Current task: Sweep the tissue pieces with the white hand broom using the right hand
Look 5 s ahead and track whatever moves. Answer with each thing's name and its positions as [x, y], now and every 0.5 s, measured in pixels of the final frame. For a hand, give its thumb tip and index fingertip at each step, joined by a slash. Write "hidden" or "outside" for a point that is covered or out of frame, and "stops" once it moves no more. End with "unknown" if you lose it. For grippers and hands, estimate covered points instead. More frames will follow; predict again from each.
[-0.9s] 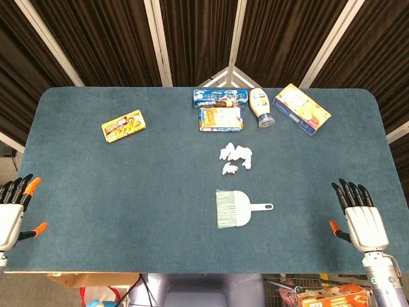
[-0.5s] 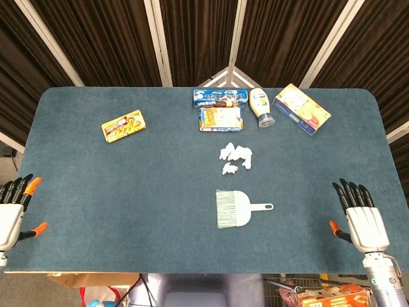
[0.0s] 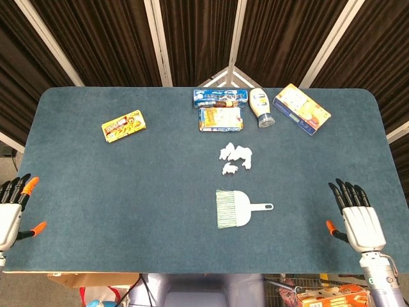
white hand broom with green bristles: [238, 209] [238, 209] [238, 209] [238, 209] [238, 209] [238, 209] [238, 208] [239, 203] [241, 193] [236, 177] [232, 166]
right robot hand: [328, 221]/[330, 184] [314, 221]/[312, 186] [290, 221]/[285, 203] [274, 216]/[269, 199] [268, 212]/[265, 197] [265, 212]/[262, 198] [264, 212]/[261, 198] [266, 206]/[263, 193] [267, 196]/[265, 183] [261, 182]/[259, 169] [255, 171]/[251, 158]

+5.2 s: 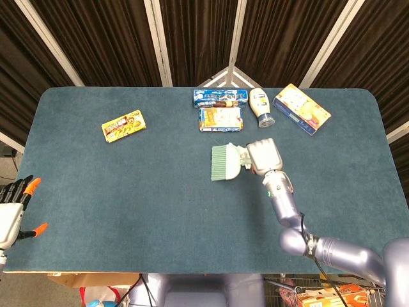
white hand broom with green bristles: [230, 162] [272, 148] [275, 141] [240, 151] [235, 155] [273, 145] [296, 147] [268, 174] [229, 209] [252, 200] [252, 205]
crumpled white tissue: [228, 152] [228, 152] [228, 152] [228, 152] [229, 152] hidden [265, 144] stops
long crumpled white tissue: [243, 156] hidden [272, 152] [268, 159] stops
small crumpled white tissue: hidden [246, 161] [251, 160] hidden [282, 145] hidden [282, 145] hidden [282, 145] stops
right robot hand: [252, 167]/[248, 154] [291, 152]/[288, 140] [298, 147]/[294, 134] [261, 156]/[257, 142] [253, 157]/[249, 144] [290, 149]/[286, 136] [318, 154]/[315, 139] [296, 181]/[294, 165] [255, 213]/[251, 198] [281, 213]/[273, 181] [309, 216]/[302, 182]

